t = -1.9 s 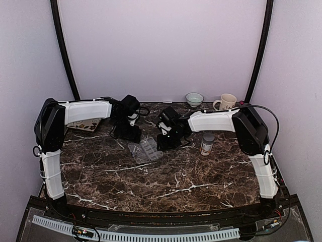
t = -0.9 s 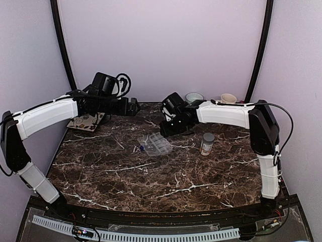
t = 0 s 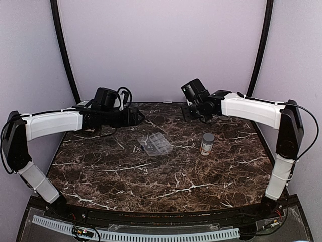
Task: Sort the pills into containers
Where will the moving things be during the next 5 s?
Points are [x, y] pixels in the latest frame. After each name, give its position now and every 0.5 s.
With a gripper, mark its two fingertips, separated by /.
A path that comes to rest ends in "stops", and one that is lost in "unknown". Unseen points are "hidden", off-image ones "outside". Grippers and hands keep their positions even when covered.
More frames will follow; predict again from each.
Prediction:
robot's left gripper: [130, 121]/[144, 118] [132, 137]/[136, 136] [133, 143]/[136, 143] [139, 138]/[141, 137] [141, 133]/[144, 133] [140, 120]/[143, 119] [139, 104]/[153, 102] [159, 122]/[174, 122] [164, 124]/[178, 124] stops
robot's right gripper: [185, 113]/[196, 111] [197, 121]/[203, 120] [175, 138]/[178, 137] [171, 144]/[174, 144] [169, 150]/[172, 149] [169, 150]/[172, 149] [177, 119]/[189, 115] [200, 120]/[218, 115] [203, 132]/[221, 128] [200, 140]/[217, 136] [199, 141]/[214, 138]

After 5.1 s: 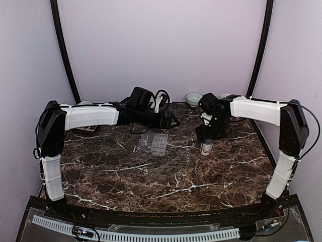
pill bottle with orange and white label: [207, 144] [207, 144] [206, 144] [202, 137] [192, 122] [186, 117] [182, 115] [180, 113] stops
grey bottle cap: [208, 137] [208, 137] [209, 137] [206, 130] [200, 116] [196, 112] [192, 111] stops
robot's left gripper: [165, 124]/[179, 124] [165, 124]/[179, 124] [165, 124]/[179, 124] [167, 127]/[178, 124] [175, 125]/[179, 119] [177, 124]/[178, 116] [178, 123]/[178, 114] [177, 120]/[175, 112] [176, 119]/[173, 112] stops
robot's right gripper: [199, 142]/[214, 139] [200, 143]/[213, 141] [202, 144]/[211, 143] [200, 132]/[210, 132] [191, 116]/[199, 119] [186, 112]/[193, 116] [183, 110]/[189, 115] [181, 108]/[187, 113] stops

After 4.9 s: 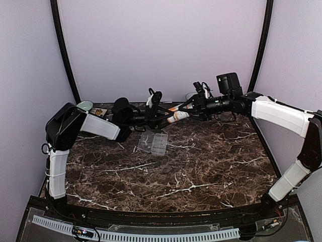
pill bottle with orange and white label: [179, 113] [179, 114] [179, 115] [177, 115] [176, 115] [176, 115] [176, 114] [176, 113] [175, 109] [175, 107] [175, 106]
grey bottle cap: [190, 109] [191, 112] [191, 114] [189, 114] [187, 114] [187, 114] [188, 113] [188, 111] [187, 107] [187, 104] [186, 103]
robot's left gripper: [175, 120]/[172, 114] [174, 119]/[171, 114] [173, 121]/[171, 115] [171, 120]/[169, 115] [169, 120]/[167, 115] [169, 121]/[167, 115] [169, 120]/[168, 115] [170, 119]/[168, 112] [170, 115]/[167, 108] [169, 111]/[165, 104] [169, 114]/[164, 106]
robot's right gripper: [180, 109]/[185, 114] [180, 110]/[186, 116] [181, 110]/[187, 116] [182, 109]/[190, 116] [184, 111]/[190, 117] [185, 112]/[190, 117] [186, 112]/[191, 116] [187, 111]/[192, 112] [185, 108]/[192, 106] [191, 98]/[198, 100] [188, 94]/[192, 100]

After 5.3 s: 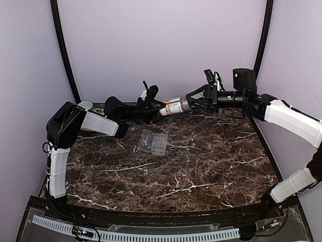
grey bottle cap: [187, 104] [188, 104] [188, 104] [186, 107] [186, 111] [187, 113] [188, 113] [188, 111] stops
robot's right gripper: [187, 97]/[191, 104] [185, 97]/[190, 104] [184, 99]/[188, 103] [183, 105]/[188, 105] [183, 112]/[190, 107] [183, 116]/[191, 108] [184, 117]/[191, 108] [185, 117]/[196, 105] [185, 115]/[199, 104] [187, 108]/[200, 101] [191, 97]/[200, 102]

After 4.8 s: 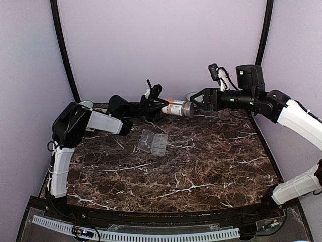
pill bottle with orange and white label: [177, 108] [177, 108] [177, 108] [177, 107] [177, 107] [177, 107] [177, 108] [177, 109] [176, 112] [164, 124] [160, 128]
grey bottle cap: [189, 109] [189, 109] [189, 109] [189, 109] [189, 109] [189, 108] [190, 110] [198, 111] [197, 113] [196, 115] [195, 117]
robot's left gripper: [172, 112]/[168, 104] [172, 112]/[168, 104] [172, 111]/[168, 104] [172, 111]/[168, 104] [173, 111]/[168, 104] [173, 110]/[168, 104] [173, 111]/[168, 104] [173, 112]/[169, 105] [171, 115]/[167, 108] [159, 129]/[156, 121] [153, 129]/[151, 122]
robot's right gripper: [191, 99]/[202, 98] [189, 99]/[195, 108] [188, 100]/[193, 110] [187, 106]/[192, 115] [186, 104]/[190, 112] [186, 105]/[191, 110] [186, 110]/[194, 108] [194, 113]/[203, 108] [194, 116]/[203, 111] [193, 117]/[202, 112] [192, 119]/[201, 114]

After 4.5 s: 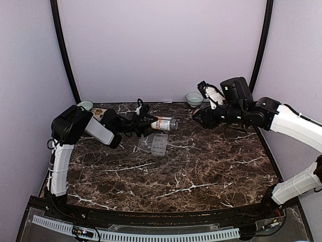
pill bottle with orange and white label: [164, 124] [160, 127] [156, 131] [153, 135] [150, 134] [148, 134] [147, 136] [145, 136] stops
grey bottle cap: [196, 114] [195, 117] [194, 119] [194, 120] [193, 120] [192, 122] [191, 123] [189, 125] [176, 131] [165, 135] [160, 138]
robot's left gripper: [159, 128]/[157, 120] [153, 129]/[151, 122] [150, 131]/[150, 125] [145, 137]/[147, 131] [143, 136]/[145, 130] [140, 136]/[142, 130] [139, 138]/[140, 132] [137, 138]/[139, 132] stops
robot's right gripper: [193, 117]/[202, 112] [192, 119]/[201, 114] [191, 119]/[200, 115] [191, 120]/[199, 116] [190, 120]/[199, 116] [189, 122]/[198, 117] [189, 124]/[197, 119] [187, 125]/[195, 120] [173, 133]/[181, 129] [162, 136]/[170, 133] [158, 141]/[166, 139]

